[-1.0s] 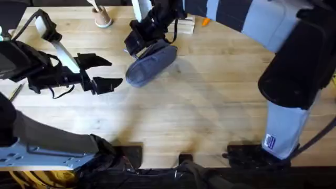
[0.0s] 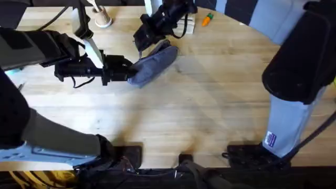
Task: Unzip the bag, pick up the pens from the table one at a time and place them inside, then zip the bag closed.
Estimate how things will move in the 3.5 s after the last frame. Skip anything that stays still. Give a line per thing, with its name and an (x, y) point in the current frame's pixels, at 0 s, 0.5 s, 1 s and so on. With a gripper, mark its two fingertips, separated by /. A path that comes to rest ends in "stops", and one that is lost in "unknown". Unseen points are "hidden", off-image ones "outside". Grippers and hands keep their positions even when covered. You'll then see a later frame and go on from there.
robot's left gripper: (138, 69)/(138, 69) (138, 69)/(138, 69) (139, 69)/(139, 69) (139, 69)/(139, 69) (138, 68)/(138, 68) (132, 59)/(138, 75) (123, 51)/(131, 70) (98, 18)/(113, 53)
robot's right gripper: (139, 47)/(139, 47) (166, 36)/(166, 36) (180, 38)/(180, 38) (185, 35)/(196, 38) outside outside outside outside

